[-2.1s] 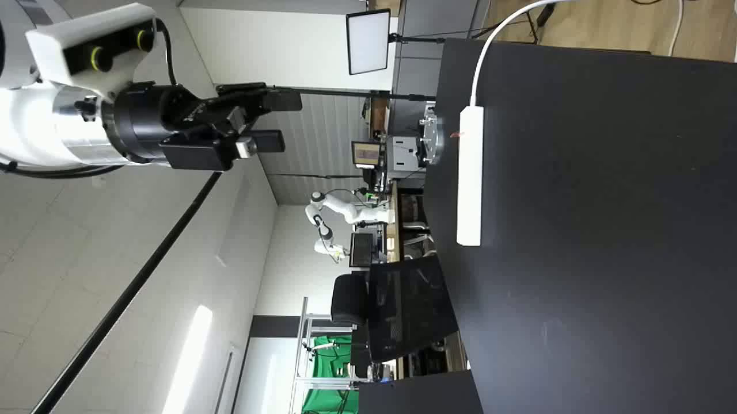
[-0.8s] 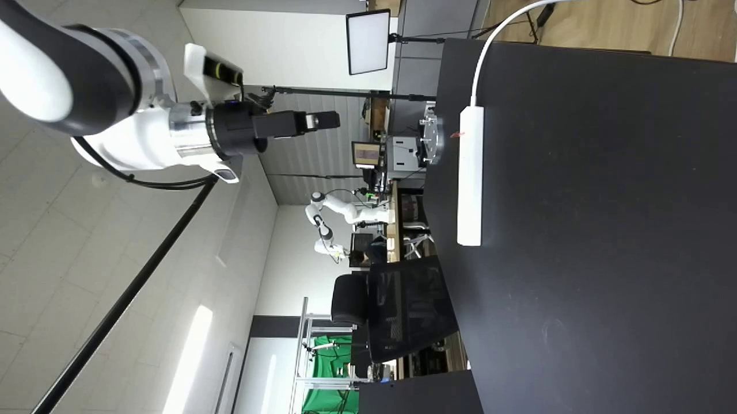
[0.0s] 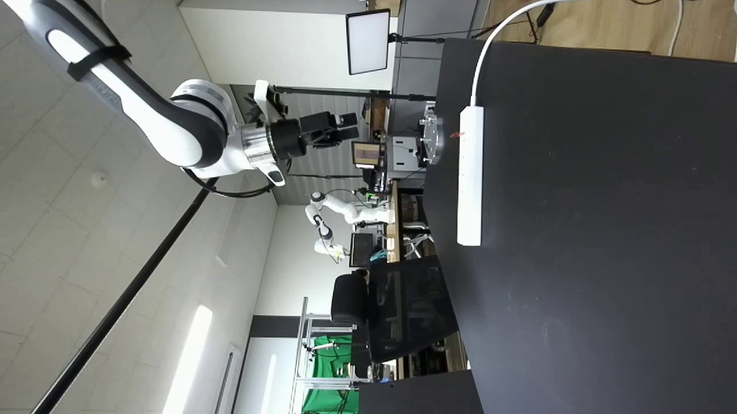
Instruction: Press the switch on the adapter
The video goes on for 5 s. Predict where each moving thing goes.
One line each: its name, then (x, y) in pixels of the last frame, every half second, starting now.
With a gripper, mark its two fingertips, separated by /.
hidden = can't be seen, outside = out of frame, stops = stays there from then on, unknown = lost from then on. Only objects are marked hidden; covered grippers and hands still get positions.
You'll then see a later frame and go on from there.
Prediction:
black robot gripper: (358, 132)/(356, 118) (357, 132)/(355, 118) (371, 130)/(369, 119) (416, 131)/(419, 129) (440, 135)/(444, 135) (444, 132)/(448, 130) (446, 129)/(449, 127) (448, 127)/(451, 125) (451, 126)/(454, 125) (455, 128)/(457, 128) (461, 129)/(462, 128)

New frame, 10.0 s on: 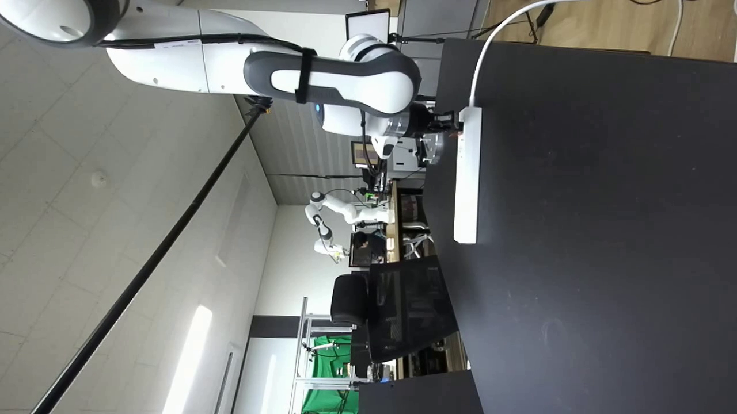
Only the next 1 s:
black robot gripper: (462, 127)/(463, 125) (436, 142)/(438, 140) (430, 142)/(433, 141)

